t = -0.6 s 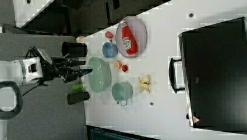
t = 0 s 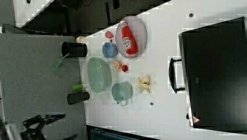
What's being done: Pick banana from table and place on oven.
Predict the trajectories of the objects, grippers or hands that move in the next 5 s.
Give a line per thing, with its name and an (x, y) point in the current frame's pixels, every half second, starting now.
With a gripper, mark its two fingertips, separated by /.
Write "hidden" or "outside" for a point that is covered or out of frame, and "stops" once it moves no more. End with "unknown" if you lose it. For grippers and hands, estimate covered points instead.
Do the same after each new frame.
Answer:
peeled plush banana: (144, 84) (144, 84) (144, 84) (144, 84) (143, 85) (138, 83) (131, 79) (123, 76) (100, 80) (95, 80) (118, 79)
black two-finger gripper: (65, 116)/(77, 135) (95, 98)/(105, 114) (120, 84)/(129, 96) (131, 81)/(140, 92) (138, 83)/(146, 94) (135, 81)/(142, 90) (128, 77)/(134, 85) (121, 74)/(126, 79) (97, 78)/(102, 84) (91, 78)/(96, 84) (113, 76)/(120, 84)

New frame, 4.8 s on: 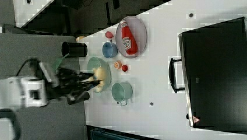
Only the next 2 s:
peeled plush banana: (99, 78) (146, 81) (193, 84) (206, 80) (208, 75)
black two-finger gripper: (95, 74)/(101, 82) (140, 79)/(148, 87) (185, 85)/(195, 93) (191, 88)/(201, 97) (186, 90)/(196, 99)

